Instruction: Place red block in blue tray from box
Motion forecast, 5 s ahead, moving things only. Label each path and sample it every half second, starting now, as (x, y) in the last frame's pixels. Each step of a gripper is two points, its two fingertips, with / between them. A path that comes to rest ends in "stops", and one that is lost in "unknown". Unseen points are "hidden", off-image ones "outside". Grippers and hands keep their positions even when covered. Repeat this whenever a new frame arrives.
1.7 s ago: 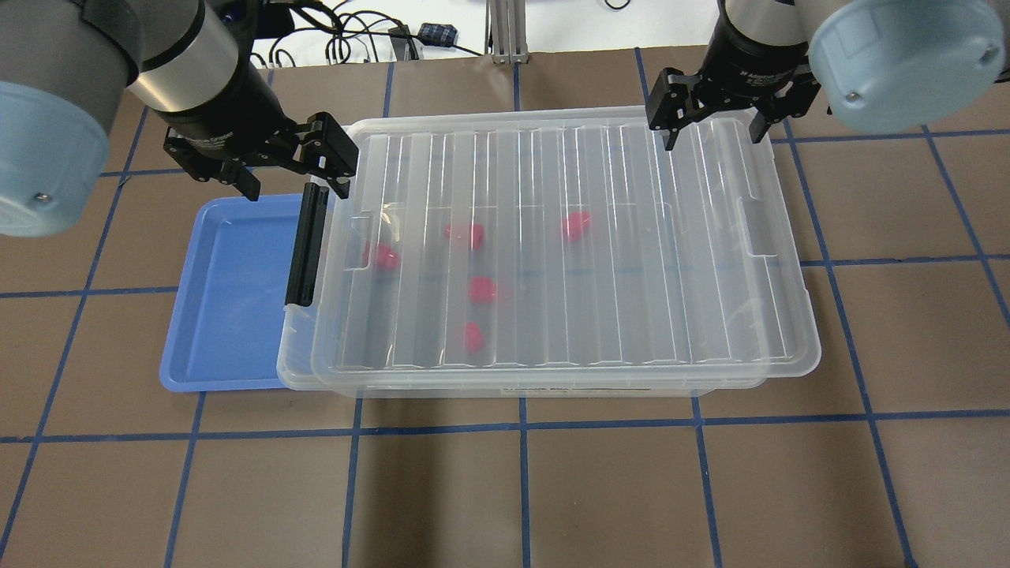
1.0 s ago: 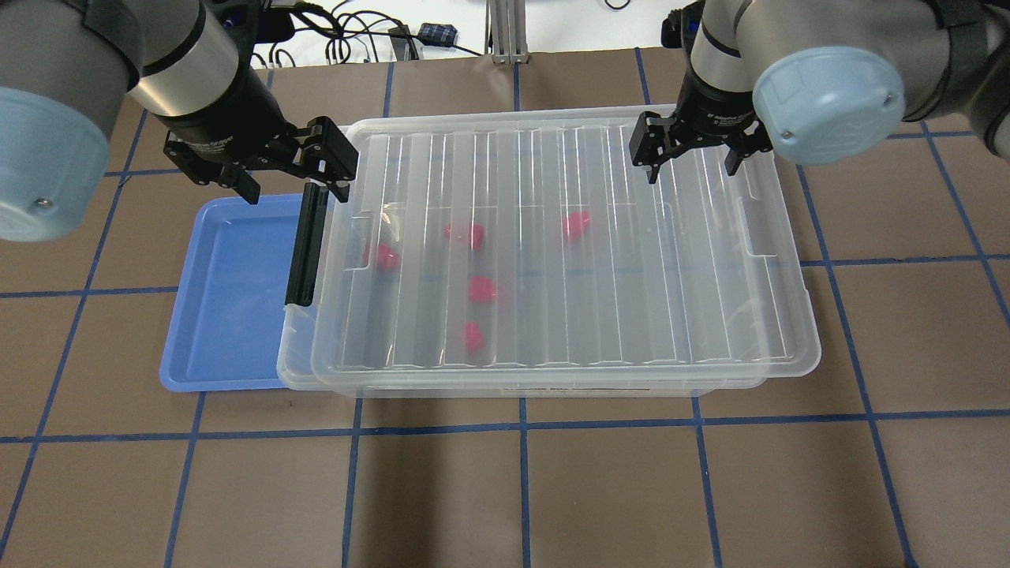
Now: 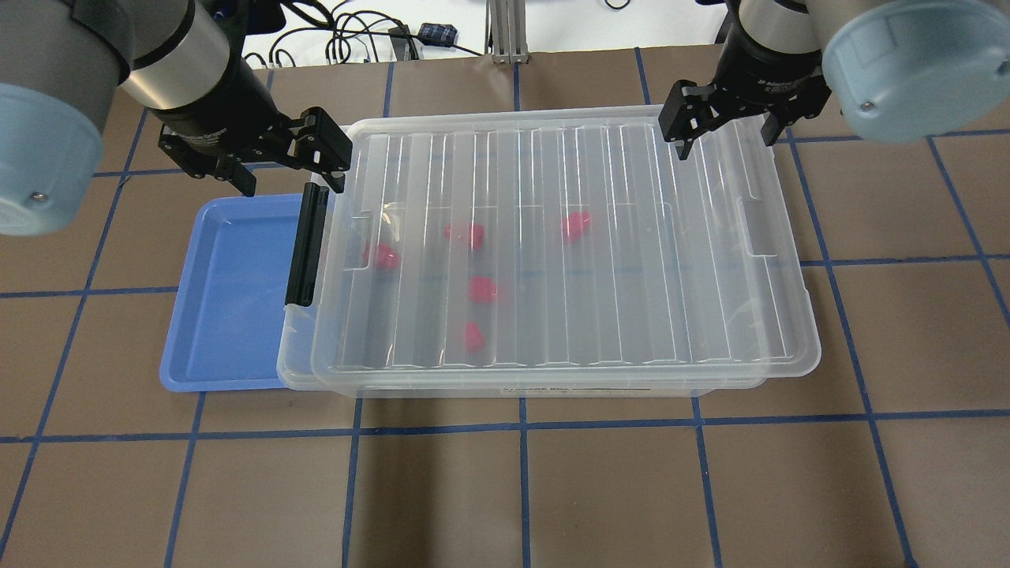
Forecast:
clear plastic box lid: (560, 248) (560, 248) (560, 248) (560, 248) (560, 248) (560, 248) (560, 248) (563, 248) (591, 248) (614, 246) (628, 244)
robot's left gripper: (252, 192)/(334, 187) (252, 195)/(334, 190) (248, 194)/(331, 189) (248, 194)/(331, 190) (247, 194)/(330, 190) (249, 188)/(332, 183) (257, 189)/(338, 184) (262, 194)/(343, 190) (265, 197)/(345, 196) (282, 202)/(354, 221) (318, 207)/(364, 254)
robot's right gripper: (684, 153)/(763, 141) (709, 161)/(792, 148) (713, 151)/(797, 137) (735, 154)/(815, 142) (776, 178)/(848, 173) (763, 207)/(828, 207) (761, 211)/(826, 212) (772, 212)/(838, 212) (800, 215)/(867, 214) (818, 214)/(884, 210) (829, 213)/(895, 207)

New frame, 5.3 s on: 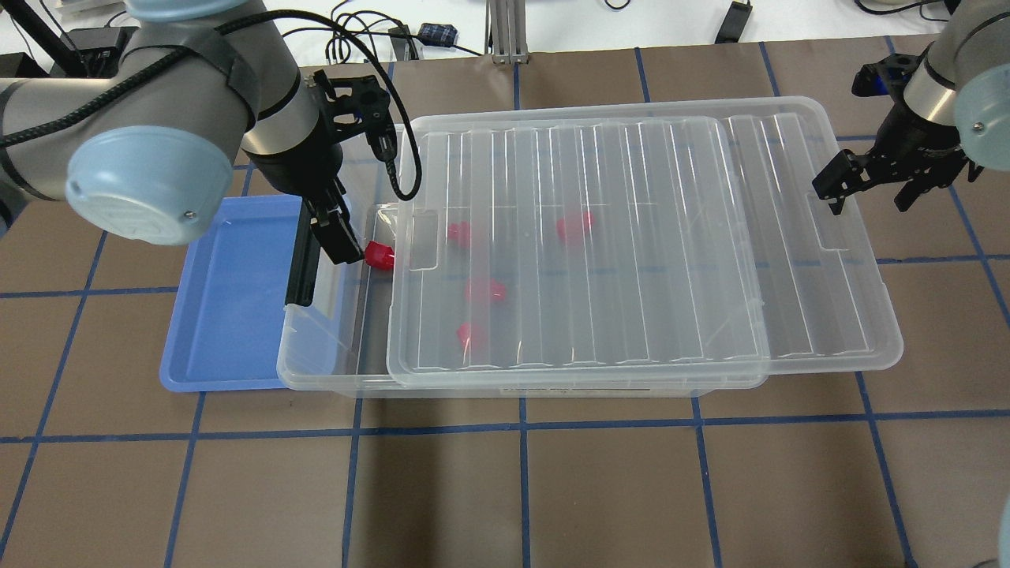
clear plastic box lid: (631, 243) (634, 243) (639, 242) (643, 240) (644, 240) (646, 240) (657, 240) (674, 237) (684, 237) stops
robot's left gripper: (335, 201)/(353, 260) (352, 188)/(348, 247) (354, 189)/(349, 245) (360, 198)/(355, 251) (368, 200)/(362, 251) (363, 201)/(358, 250) (369, 207)/(363, 256) (373, 218)/(367, 266) (380, 223)/(373, 271) (383, 238)/(376, 285) (384, 245)/(378, 284)
robot's right gripper: (831, 212)/(897, 206) (833, 208)/(899, 201) (842, 194)/(908, 184) (844, 193)/(909, 182) (847, 180)/(914, 169) (840, 190)/(905, 181) (857, 199)/(921, 188) (877, 197)/(942, 186) (885, 197)/(949, 184) stops

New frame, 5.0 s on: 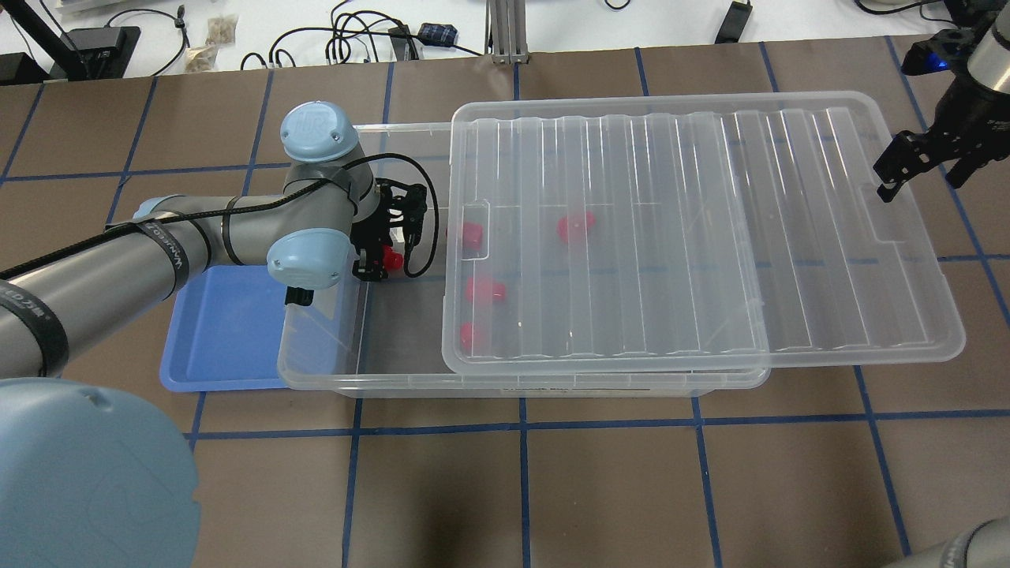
red block: (382, 256) (382, 246) (380, 235) (358, 219) (336, 203) (302, 205) (256, 223) (210, 241) (239, 262) (254, 277) (260, 279)
robot's left gripper: (384, 246)/(379, 282) (383, 248)/(381, 263) (381, 236)/(379, 251) (365, 214)/(364, 230) (342, 193)/(346, 211) (305, 190)/(319, 204) (230, 203)/(248, 212) (204, 239)/(221, 242) (237, 266)/(253, 266) (247, 281)/(264, 281) (210, 250)/(263, 250)
robot's right gripper: (886, 196)/(950, 183) (883, 194)/(948, 181) (880, 190)/(945, 178) (873, 180)/(939, 167) (866, 173)/(933, 158) (855, 171)/(921, 158) (823, 174)/(892, 163) (735, 176)/(810, 163) (699, 192)/(777, 177) (683, 197)/(762, 180) (724, 185)/(803, 171)

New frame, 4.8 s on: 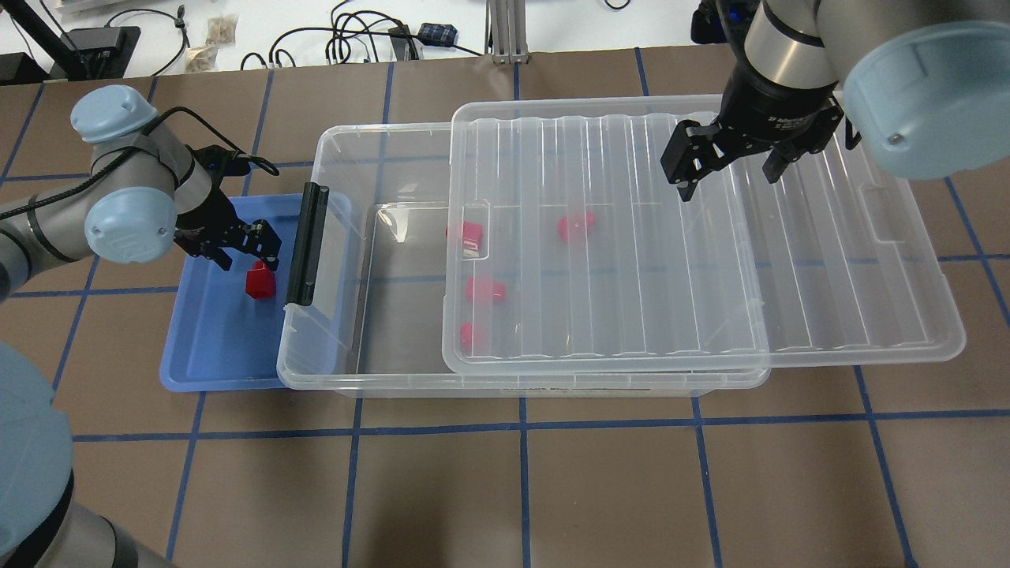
clear plastic box lid: (690, 237) (690, 237) (687, 236) (685, 236) (682, 235) (640, 234) (605, 224) (578, 228) (559, 231) (549, 233) (546, 234)
robot's left gripper: (231, 271)/(269, 271) (186, 234)/(246, 233) (196, 203)/(271, 198) (242, 206)/(325, 199) (250, 212)/(334, 205) stops
robot's right gripper: (688, 193)/(767, 177) (795, 183)/(872, 170) (927, 206)/(1002, 186) (955, 234)/outside (927, 246)/(997, 235) (875, 243)/(940, 239) (829, 255)/(890, 250) (799, 252)/(860, 248) (773, 255)/(834, 248) (777, 235)/(838, 225) (812, 164)/(882, 152)

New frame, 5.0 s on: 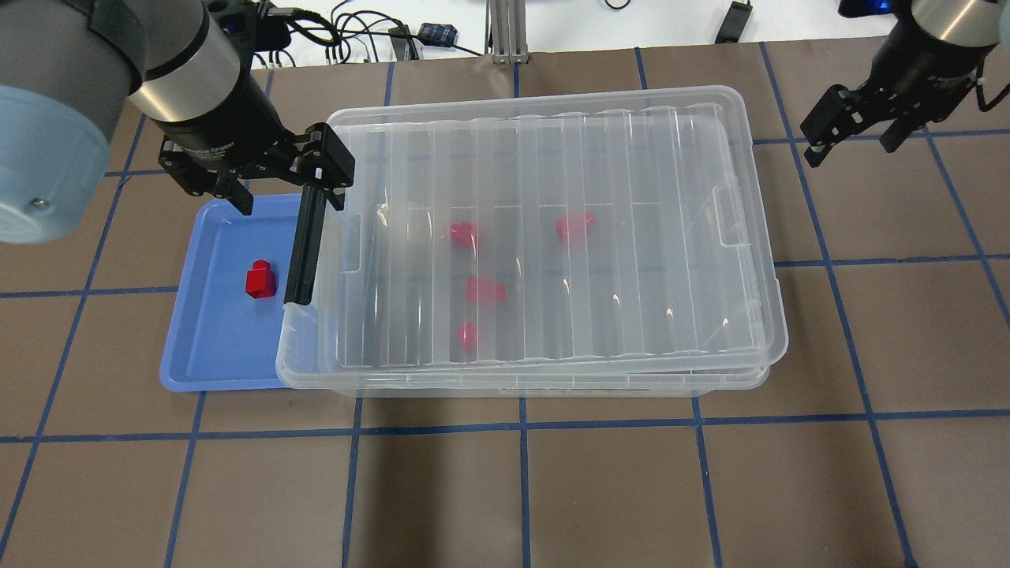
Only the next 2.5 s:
robot's right gripper: (809, 162)/(880, 148) (730, 174)/(808, 161) (712, 188)/(793, 178) (721, 177)/(803, 165) (714, 175)/(794, 165) (710, 175)/(789, 165)

